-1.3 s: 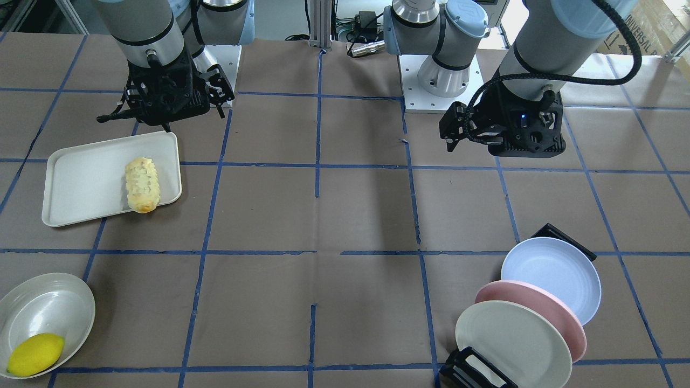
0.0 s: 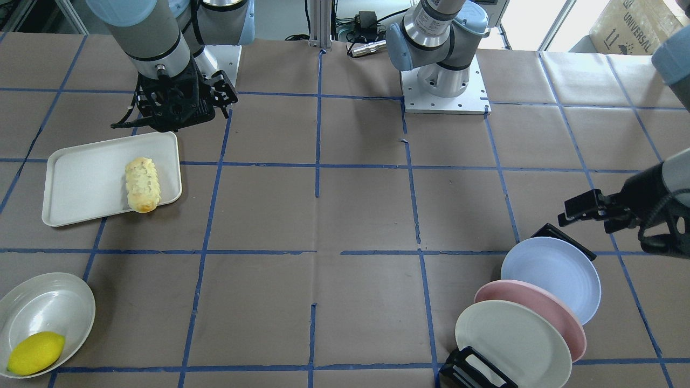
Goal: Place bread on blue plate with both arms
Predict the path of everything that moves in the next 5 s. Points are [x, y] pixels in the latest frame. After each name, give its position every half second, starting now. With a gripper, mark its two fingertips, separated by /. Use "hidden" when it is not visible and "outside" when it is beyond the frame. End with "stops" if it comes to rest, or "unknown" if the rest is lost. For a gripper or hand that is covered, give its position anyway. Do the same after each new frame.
yellow bread loaf: [142, 184] [142, 184] [142, 184] [143, 186] [144, 187] [146, 180] [148, 170] [149, 161] [158, 156] [170, 153] [197, 164]
blue plate: [551, 281] [551, 281] [551, 281] [549, 279] [547, 276] [506, 255] [452, 229] [399, 204] [366, 203] [345, 216] [331, 226]
robot's left gripper: [602, 227]/[559, 221] [638, 281]/[601, 274] [610, 298]/[581, 292] [581, 288]/[564, 285] [582, 289]/[579, 288] [578, 261]/[575, 261] [513, 202]/[510, 201] [441, 195]/[437, 194] [398, 209]/[394, 208] [373, 224]/[370, 224] [359, 231]/[356, 231]
robot's right gripper: [225, 117]/[179, 130] [203, 126]/[160, 142] [145, 152]/[106, 171] [159, 160]/[123, 177] [162, 174]/[128, 188] [149, 176]/[132, 182] [134, 162]/[128, 164] [147, 146]/[140, 147] [172, 135]/[165, 136] [181, 133]/[174, 134] [212, 152]/[205, 153]

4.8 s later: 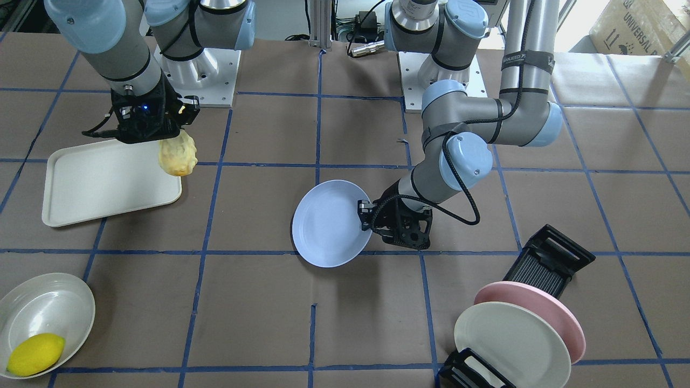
yellow bread loaf: [177, 152] [227, 181] [277, 211] [316, 235] [340, 254] [341, 252] stops
blue plate: [332, 223] [330, 231] [329, 238] stops
robot's left gripper: [361, 229]/[358, 228] [368, 238]/[356, 236] [424, 219]/[383, 215] [470, 166]/[423, 164] [494, 153]/[446, 153] [495, 154]/[447, 154] [496, 154]/[447, 154] [495, 152]/[447, 153] [491, 148]/[443, 149] stops
robot's right gripper: [193, 138]/[186, 139] [248, 174]/[242, 176] [297, 203]/[291, 204] [330, 236]/[324, 238] [342, 240]/[311, 250] [322, 245]/[282, 255] [270, 219]/[224, 225] [216, 183]/[164, 185] [211, 173]/[158, 175] [213, 168]/[161, 170] [226, 169]/[175, 172]

